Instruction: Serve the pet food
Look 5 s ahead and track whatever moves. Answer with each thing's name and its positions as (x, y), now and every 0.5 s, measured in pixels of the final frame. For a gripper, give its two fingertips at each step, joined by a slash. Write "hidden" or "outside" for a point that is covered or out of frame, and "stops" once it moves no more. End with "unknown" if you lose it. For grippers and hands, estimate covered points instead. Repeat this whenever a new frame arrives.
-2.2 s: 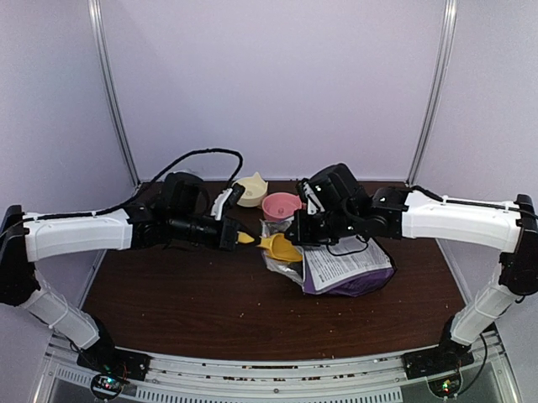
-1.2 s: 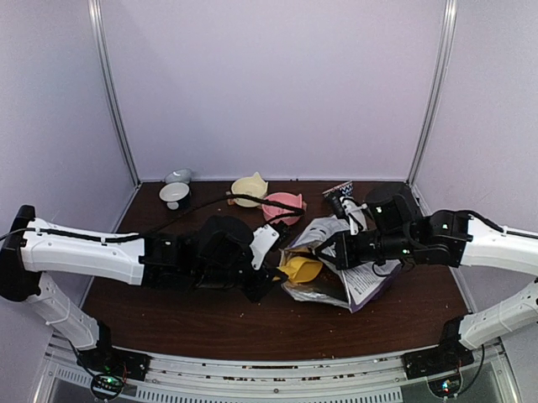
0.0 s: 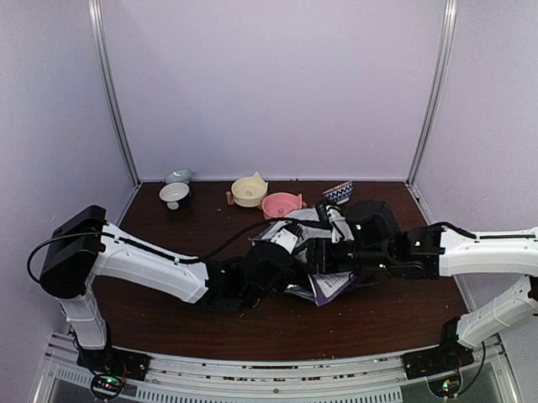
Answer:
purple pet food bag: (319, 254) (318, 250) (318, 244) (317, 235) (322, 233) (322, 235) (321, 239) (319, 243) (322, 243) stops
robot's left gripper: (280, 249)/(288, 253) (276, 247)/(283, 251) (271, 241)/(278, 245) (279, 231)/(286, 234) (291, 229)/(298, 232) (308, 240)/(313, 244) (304, 256)/(307, 258) (289, 259)/(293, 258) (291, 255)/(294, 252) stops
robot's right gripper: (289, 256)/(307, 256) (359, 213)/(386, 222) (357, 243)/(376, 250) (356, 247)/(367, 252) (356, 247)/(366, 252) (358, 249)/(368, 253) (364, 254)/(368, 256) (366, 254)/(374, 257) (354, 209)/(376, 213) (285, 224)/(302, 223) (283, 232)/(289, 232)

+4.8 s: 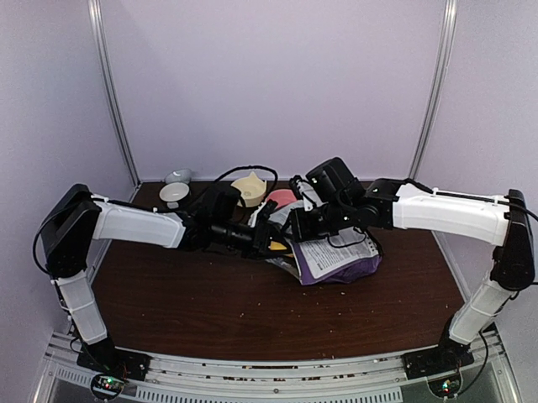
yellow scoop: (303, 253) (298, 250) (298, 239) (299, 232) (298, 227) (295, 221) (286, 210) (273, 196) (266, 181) (266, 174) (265, 182)
purple pet food bag: (324, 243) (328, 241) (336, 238) (342, 236) (345, 235) (351, 231) stops
robot's left gripper: (288, 253)/(291, 251) (283, 251)/(287, 249) (278, 240)/(280, 236) (273, 235)/(274, 230) (270, 232)/(271, 227) (265, 226)/(266, 221) (256, 216)/(256, 210) (244, 205)/(244, 199) (239, 187)/(239, 180) (243, 180)/(244, 174) (247, 187)/(249, 181)
robot's right gripper: (282, 232)/(293, 232) (291, 226)/(292, 226) (314, 213)/(315, 213) (325, 206)/(327, 206) (334, 200)/(335, 200) (343, 199)/(344, 200) (343, 199)/(344, 199) (345, 198)/(346, 198) (346, 197)/(347, 197) (346, 195)/(347, 195) (346, 192)/(347, 193)

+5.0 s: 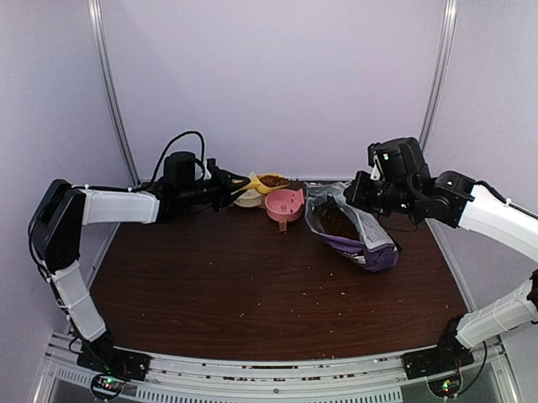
yellow scoop: (265, 183) (263, 187) (263, 187) (262, 188) (261, 187) (260, 186) (259, 184) (256, 182) (251, 207) (252, 245) (253, 263)
purple pet food bag: (351, 228) (351, 228) (351, 229) (351, 229) (351, 229) (351, 230) (351, 230) (351, 230) (342, 244) (332, 252) (317, 257)
robot's left gripper: (246, 187)/(248, 181) (247, 191)/(250, 186) (248, 189)/(251, 184) (246, 189)/(250, 185) (248, 186)/(252, 182) (253, 184)/(258, 181) (250, 181)/(256, 180) (249, 182)/(256, 182) (223, 179)/(229, 180) (222, 253)/(226, 257) (230, 265)/(235, 269)
robot's right gripper: (347, 192)/(348, 192) (346, 192)/(347, 192) (345, 193)/(346, 193) (345, 193)/(346, 194) (345, 195)/(346, 196) (346, 196)/(347, 196) (346, 196)/(347, 196) (344, 197)/(345, 197) (327, 225)/(328, 225) (311, 248)/(312, 248) (278, 248)/(279, 248)

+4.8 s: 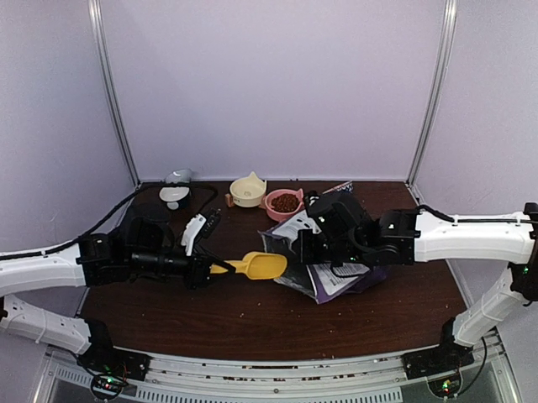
yellow scoop: (255, 266) (249, 257) (246, 252) (247, 251) (247, 251) hidden hidden hidden hidden hidden (284, 276)
purple pet food bag: (323, 256) (305, 260) (294, 262) (295, 260) (297, 259) (301, 257) (304, 257) (307, 261) (311, 264) (315, 264) (319, 264)
robot's left gripper: (229, 266)/(234, 270) (232, 263)/(238, 268) (234, 254)/(241, 258) (236, 252)/(243, 256) (240, 249)/(247, 253) (256, 238)/(264, 242) (270, 239)/(277, 244) (287, 264)/(291, 270) (296, 276)/(299, 281) (288, 281)/(290, 285) (273, 276)/(275, 277)
robot's right gripper: (293, 247)/(294, 247) (255, 244)/(267, 245) (329, 228)/(351, 234) (346, 244)/(361, 249) (342, 249)/(346, 250) (338, 249)/(338, 249) (338, 250)/(339, 250) (338, 252)/(339, 252) (346, 255)/(347, 255) (353, 253)/(354, 253) (361, 252)/(362, 252)

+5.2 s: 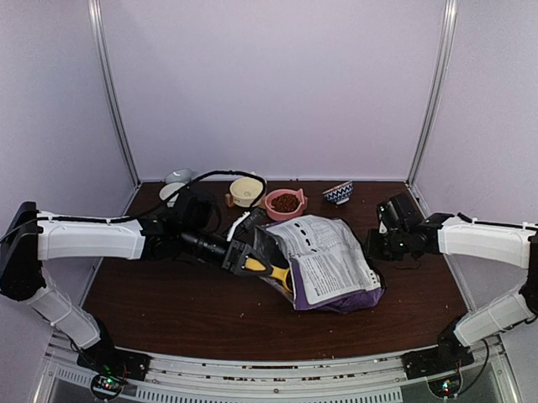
yellow scoop: (284, 276) (284, 273) (284, 269) (284, 263) (285, 253) (283, 244) (281, 240) (275, 232) (267, 218) (256, 203) (246, 187)
purple pet food bag: (321, 264) (323, 264) (326, 264) (329, 264) (335, 261) (341, 259) (349, 257) stops
robot's left gripper: (269, 271)/(271, 271) (272, 265)/(275, 264) (272, 265)/(274, 264) (260, 257)/(263, 254) (257, 250)/(258, 246) (250, 246)/(250, 242) (247, 245)/(245, 240) (242, 240)/(240, 235) (235, 226)/(233, 220) (227, 214)/(227, 207) (224, 194)/(225, 188)
robot's right gripper: (363, 248)/(373, 250) (331, 220)/(354, 220) (284, 240)/(302, 236) (301, 230)/(302, 230) (315, 222)/(316, 222) (324, 218)/(325, 218) (330, 216)/(331, 216) (331, 215)/(332, 215) (334, 214)/(335, 214) stops

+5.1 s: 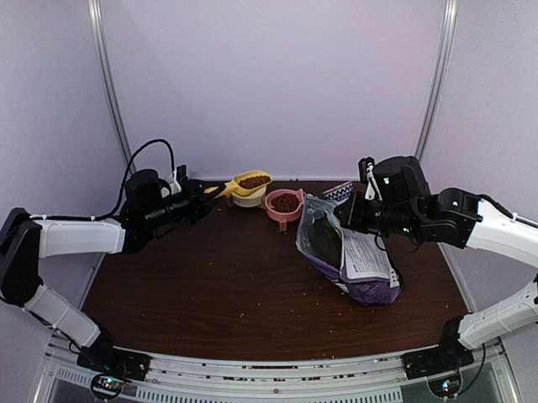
yellow scoop: (244, 184) (235, 178) (229, 173) (230, 176) (230, 180) (226, 178) (227, 171) (228, 168) (226, 179) (234, 223) (238, 247)
purple pet food bag: (349, 254) (349, 252) (349, 251) (349, 250) (349, 249) (349, 249) (349, 249) (349, 249) (346, 252) (335, 263) (329, 269)
robot's left gripper: (223, 192)/(223, 186) (215, 184)/(216, 178) (215, 178)/(217, 172) (219, 180)/(222, 175) (218, 182)/(222, 178) (217, 179)/(221, 175) (218, 170)/(223, 168) (221, 170)/(227, 170) (210, 167)/(217, 167) (205, 201)/(210, 203) (217, 257)/(221, 261)
robot's right gripper: (336, 211)/(337, 211) (334, 209)/(335, 209) (335, 205)/(336, 205) (332, 205)/(333, 206) (331, 204)/(332, 205) (331, 204)/(332, 205) (331, 204)/(332, 204) (331, 204)/(332, 204) (331, 204)/(332, 205) (311, 222)/(312, 222) (284, 246)/(285, 246)

